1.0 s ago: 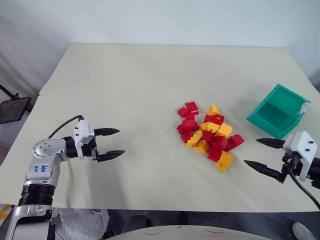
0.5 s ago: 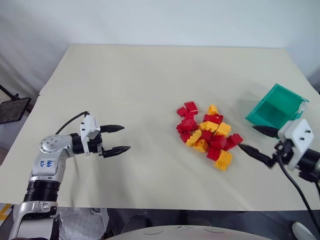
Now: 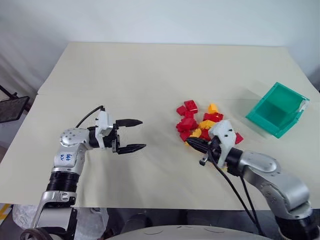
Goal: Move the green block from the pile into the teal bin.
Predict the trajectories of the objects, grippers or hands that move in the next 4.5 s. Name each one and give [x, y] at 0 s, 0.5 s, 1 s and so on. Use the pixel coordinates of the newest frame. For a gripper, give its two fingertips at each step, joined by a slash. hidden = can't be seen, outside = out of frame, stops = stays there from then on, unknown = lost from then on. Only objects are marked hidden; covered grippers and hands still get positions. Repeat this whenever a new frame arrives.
green block: hidden hidden [217, 133] [217, 133] [217, 133] [218, 133] [221, 134] [242, 122] [263, 111] [294, 104]
long yellow block: [209, 127] [211, 120] [213, 117] stops
red rectangular block: [236, 140] hidden hidden hidden [247, 140] stops
red square block: hidden hidden hidden hidden [230, 132] [230, 132] [234, 131] [235, 133] [237, 134] [238, 134]
long red block: [214, 119] [214, 116] [214, 112] stops
red square block: hidden hidden [217, 143] [217, 143] [217, 143] [217, 143] [219, 144] [221, 147] [222, 149] [223, 151]
left gripper: [143, 122]/[146, 145] [149, 123]/[151, 147] [151, 124]/[153, 148] [154, 124]/[155, 148] [153, 123]/[155, 147] [156, 123]/[157, 147] [157, 123]/[159, 147] [161, 117]/[165, 140] [166, 110]/[170, 133] [172, 104]/[177, 126]
right gripper: [187, 138]/[186, 140] [203, 125]/[202, 127] [217, 114]/[215, 116] [233, 127]/[227, 133] [274, 137]/[256, 154] [244, 128]/[231, 143] [222, 124]/[214, 137] [243, 114]/[235, 127] [264, 104]/[256, 116] [289, 97]/[281, 109]

